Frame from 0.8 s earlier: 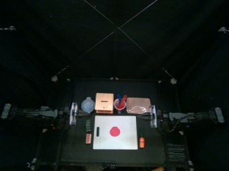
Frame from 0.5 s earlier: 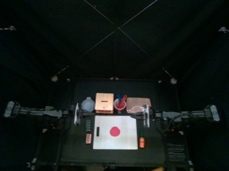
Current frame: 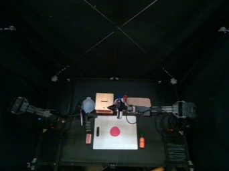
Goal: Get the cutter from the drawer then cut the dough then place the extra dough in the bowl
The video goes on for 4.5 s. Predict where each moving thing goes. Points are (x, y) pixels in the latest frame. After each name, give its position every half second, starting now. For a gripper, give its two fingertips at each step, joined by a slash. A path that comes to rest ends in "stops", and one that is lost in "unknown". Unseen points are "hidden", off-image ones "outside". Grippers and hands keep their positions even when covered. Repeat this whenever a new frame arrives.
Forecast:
wooden drawer with red front: (104, 106) (104, 106) (104, 106) (104, 106) (104, 106) (104, 106) (104, 107) (104, 107) (104, 112) (104, 115)
left gripper: (97, 116)/(97, 117) (98, 115)/(98, 116) (100, 116)/(100, 117) (101, 117)/(101, 118) (105, 115)/(105, 117) (105, 112)/(106, 114) (106, 113)/(106, 114) (107, 114)/(107, 115) (106, 120)/(106, 121) (106, 122)/(106, 124)
right gripper: (107, 108)/(107, 107) (101, 104)/(101, 103) stops

